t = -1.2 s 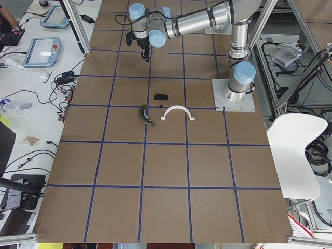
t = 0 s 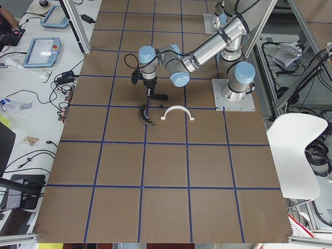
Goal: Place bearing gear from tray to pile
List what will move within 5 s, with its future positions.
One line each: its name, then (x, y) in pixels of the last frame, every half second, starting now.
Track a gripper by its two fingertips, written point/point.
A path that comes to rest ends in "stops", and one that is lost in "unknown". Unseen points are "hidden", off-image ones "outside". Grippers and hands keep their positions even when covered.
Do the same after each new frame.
small black bearing gear: (150, 97) (153, 99) (155, 102) (157, 103) stops
robot's left gripper: (152, 99)/(153, 96) (158, 104)/(159, 101) (162, 105)/(162, 102) (161, 106)/(161, 103) (160, 107)/(161, 102) (158, 109)/(161, 97) (153, 98)/(155, 87) (145, 71)/(146, 59) (147, 43)/(148, 32) (155, 37)/(156, 26) (155, 38)/(156, 27)

